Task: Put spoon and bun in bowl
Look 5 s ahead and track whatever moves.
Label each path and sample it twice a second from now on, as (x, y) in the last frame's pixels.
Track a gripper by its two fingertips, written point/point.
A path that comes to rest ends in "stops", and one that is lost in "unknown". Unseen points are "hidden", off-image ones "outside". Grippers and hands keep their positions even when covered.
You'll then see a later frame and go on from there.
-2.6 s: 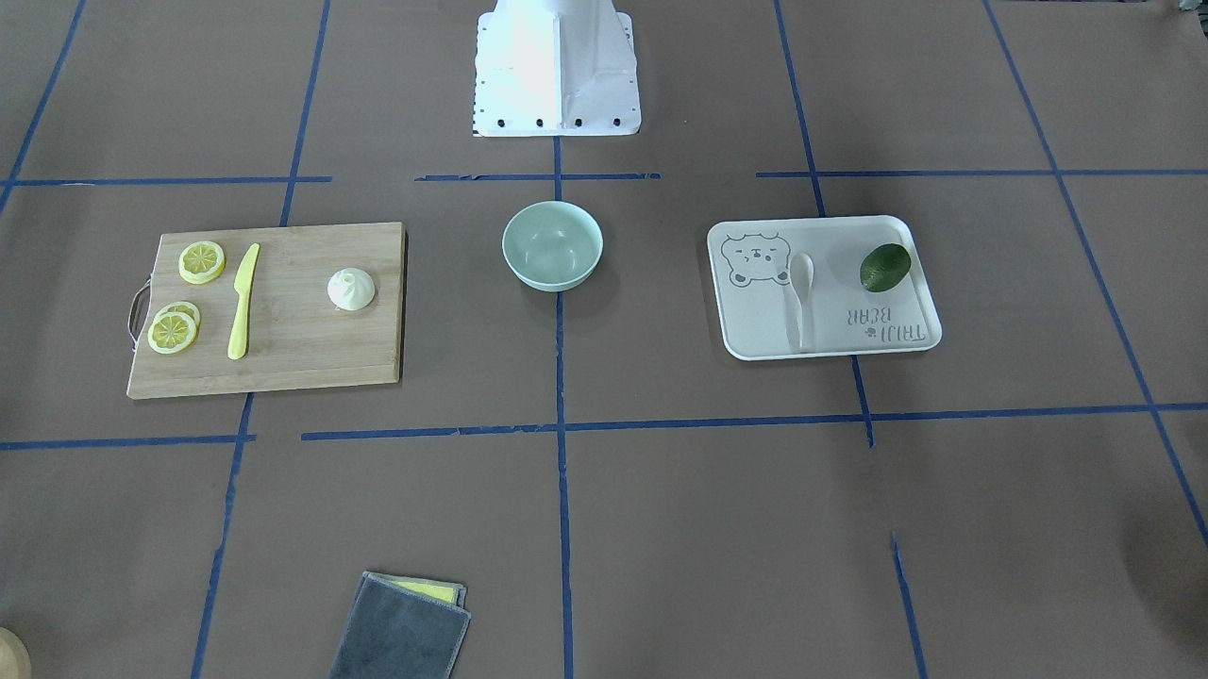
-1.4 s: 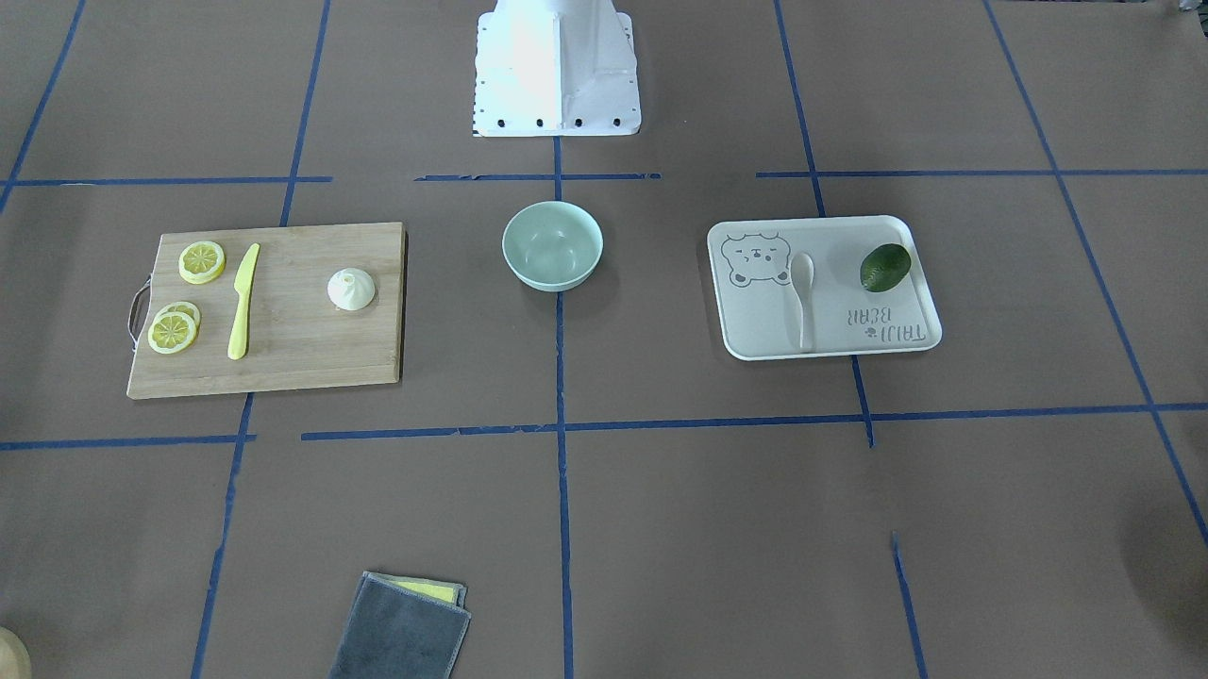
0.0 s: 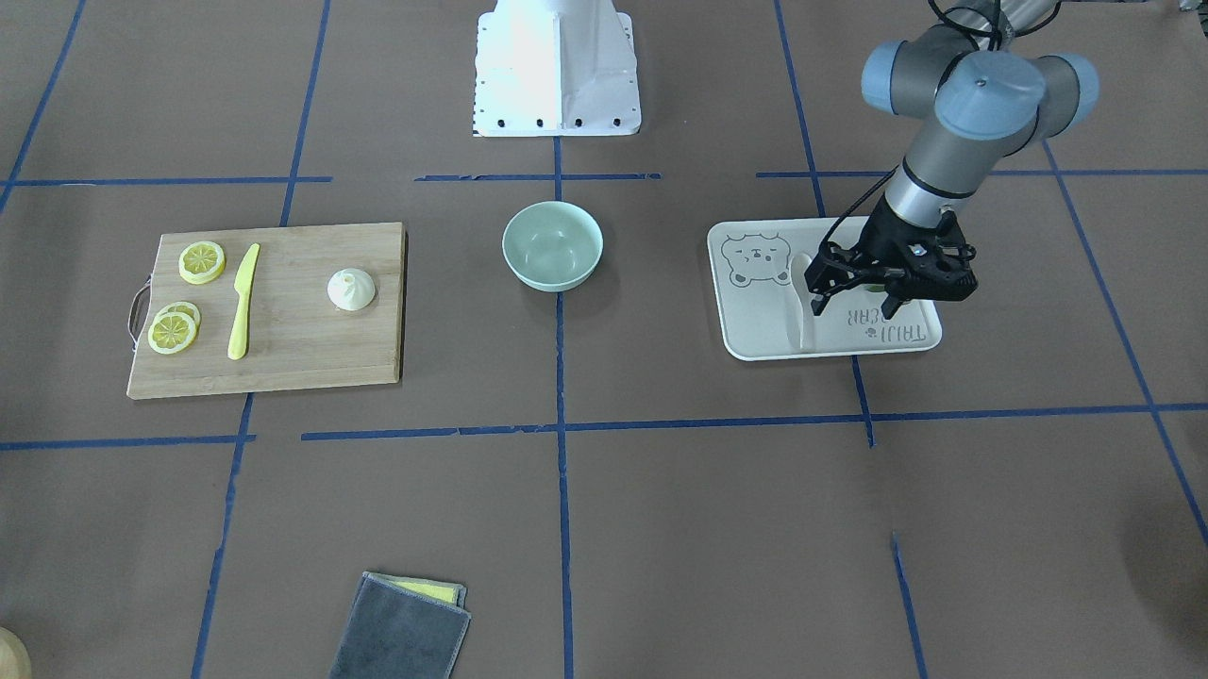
white spoon: (802, 296) (802, 296) (802, 296) (803, 296) (804, 296) (807, 293) (802, 287) (742, 294) (678, 302) (647, 291) (622, 280)
robot's left gripper: (862, 323)/(799, 322) (837, 326)/(778, 328) (823, 325)/(772, 327) (814, 327)/(780, 328) (805, 326)/(791, 327) (809, 318)/(798, 319) (804, 311)/(792, 311) (741, 325)/(730, 327) (698, 338)/(687, 340) (657, 325)/(647, 327) (634, 310)/(624, 313)
robot's right gripper: outside outside outside outside outside outside (47, 316)/outside (199, 329)/(126, 330) (305, 314)/(237, 315) (362, 292)/(296, 295) (382, 280)/(320, 285)

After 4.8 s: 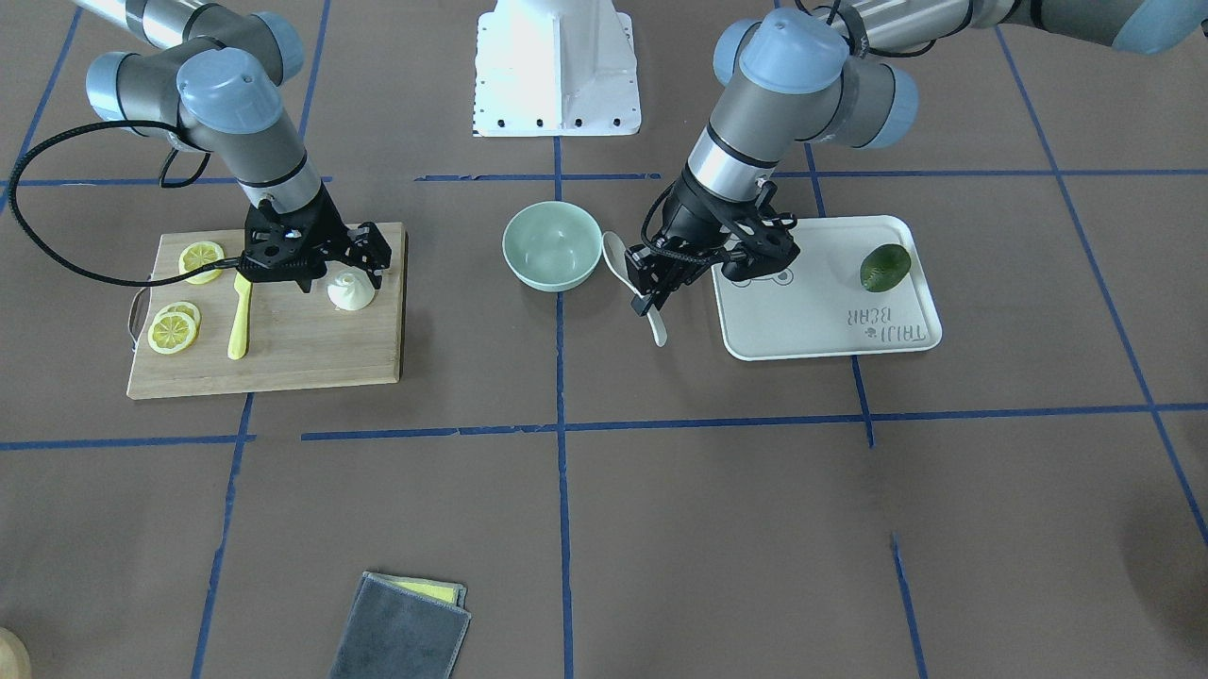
white spoon: (630, 285) (613, 274) (602, 274) (581, 270) (562, 266) (560, 267) stops
white bun: (351, 289) (351, 289) (346, 293) (349, 295) (365, 292) (428, 271) (491, 249) (543, 233) (552, 235) (560, 238) (563, 240)
robot's left gripper: (645, 317)/(634, 320) (625, 306)/(615, 309) (616, 309)/(607, 312) (582, 290)/(572, 292) (570, 275)/(546, 280) (630, 268)/(572, 273) (727, 284)/(659, 286) (869, 318)/(794, 317) (988, 330)/(907, 326) (1105, 340)/(1017, 332) outside/(1193, 333)
robot's right gripper: (376, 285)/(311, 288) (378, 281)/(331, 284) (361, 284)/(334, 285) (354, 287)/(347, 287) (364, 286)/(357, 287) (414, 277)/(408, 278) (498, 241)/(492, 241) (549, 217)/(542, 218) (579, 206)/(527, 212) (583, 206)/(518, 213) (528, 219)/(458, 225)

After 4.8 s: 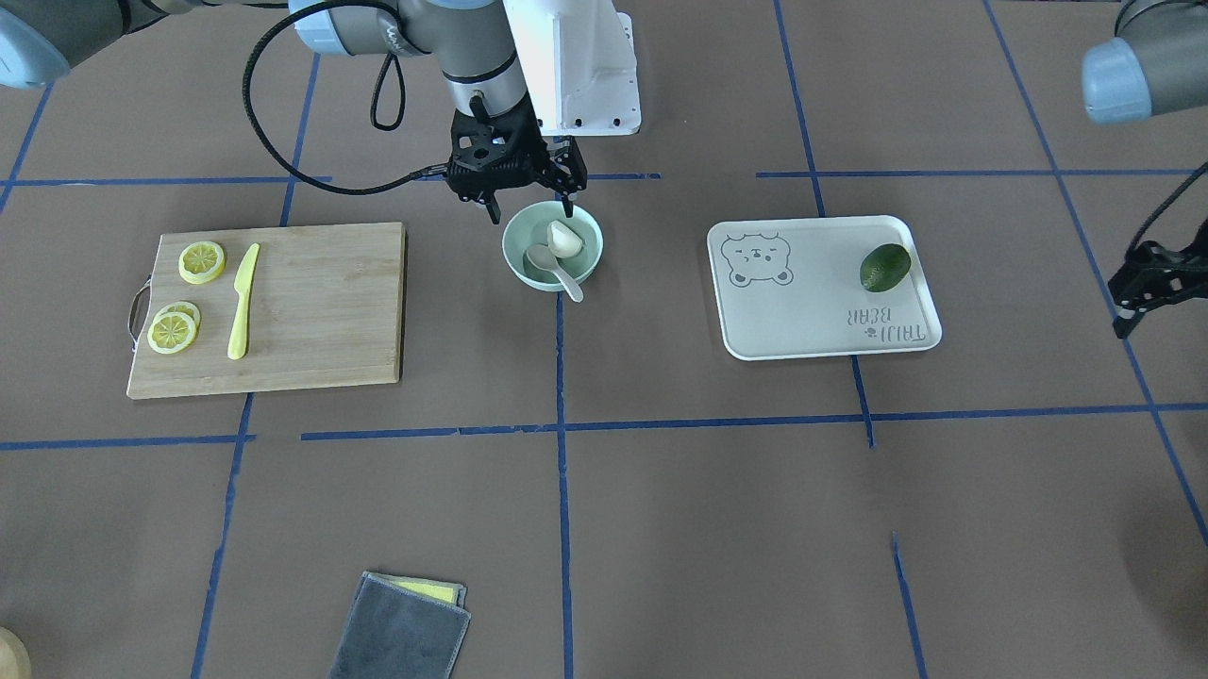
robot's left gripper: (1204, 346)/(1110, 335) outside outside outside outside outside outside outside outside outside outside
robot's right gripper: (567, 213)/(501, 220) (463, 232)/(388, 238) (290, 273)/(204, 283) (49, 295)/outside outside outside outside outside stops

